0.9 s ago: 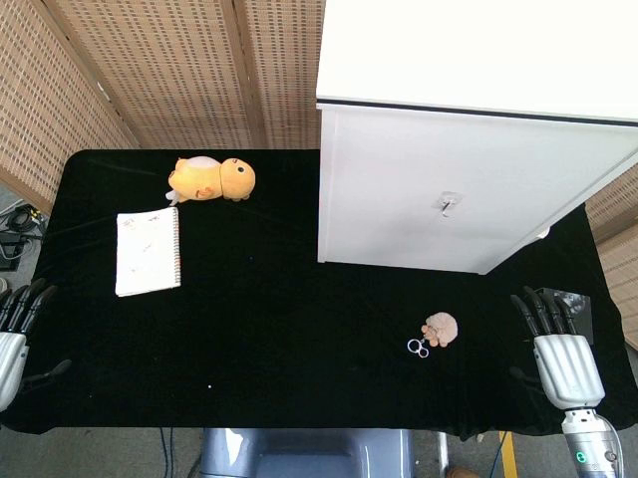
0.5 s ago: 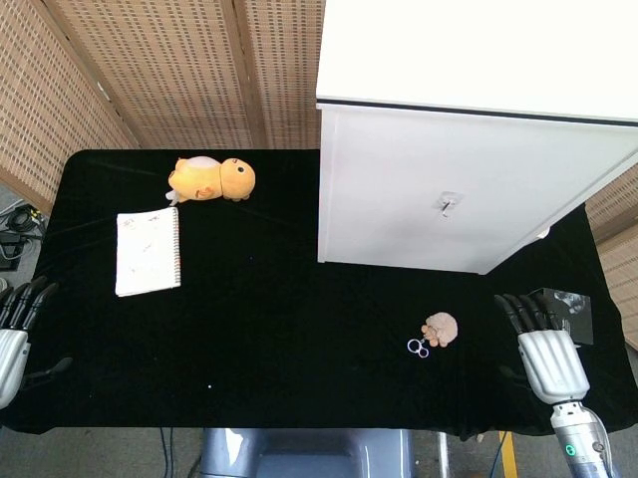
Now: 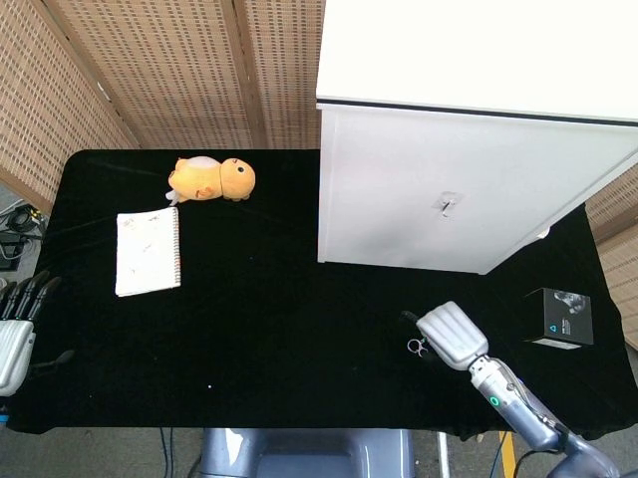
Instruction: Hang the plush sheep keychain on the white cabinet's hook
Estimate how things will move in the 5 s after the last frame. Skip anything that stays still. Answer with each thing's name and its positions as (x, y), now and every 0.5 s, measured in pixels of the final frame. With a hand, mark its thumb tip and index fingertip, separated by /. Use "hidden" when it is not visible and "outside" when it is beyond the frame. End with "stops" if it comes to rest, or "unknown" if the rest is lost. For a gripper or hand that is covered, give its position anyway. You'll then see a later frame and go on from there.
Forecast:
plush sheep keychain: (437, 332) (437, 332) (437, 332) (437, 332) (437, 332) (437, 332) (437, 332) (437, 332) (437, 332) (427, 333) (395, 331)
left robot hand: (73, 353)/(60, 279) (74, 351)/(61, 277) (77, 351)/(66, 278) stops
right robot hand: (419, 356)/(402, 314) (400, 345)/(388, 320) (407, 349)/(398, 333) (410, 347)/(405, 334) (411, 347)/(407, 336) (410, 347)/(407, 337) (410, 347)/(407, 338) (410, 346)/(407, 338) (410, 346)/(408, 339) (404, 345)/(402, 337) (405, 319)/(401, 309)

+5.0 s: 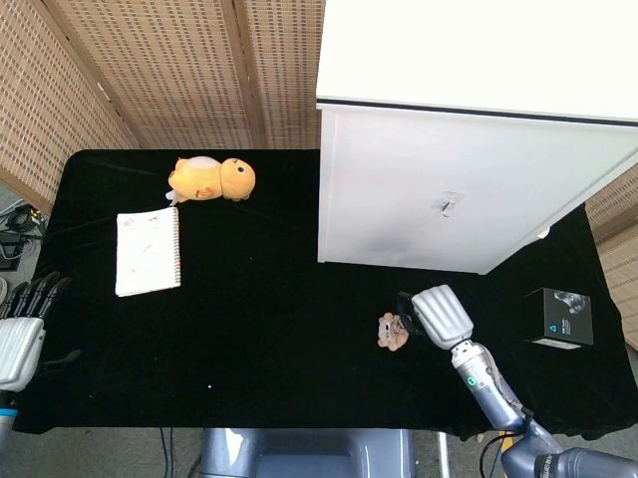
plush sheep keychain: (395, 331) (415, 306) (476, 262) (475, 254) (440, 249) (445, 247) (447, 240) (429, 238) (420, 236) (424, 237) (427, 238)
right robot hand: (405, 319)/(401, 309) (427, 286)/(427, 278) (485, 241)/(487, 232) (476, 228)/(477, 220) (438, 222)/(437, 213) (440, 216)/(439, 206) (446, 213)/(445, 203) (449, 215)/(450, 203) (458, 218)/(462, 204) (489, 251)/(496, 228) (526, 340)/(532, 266)

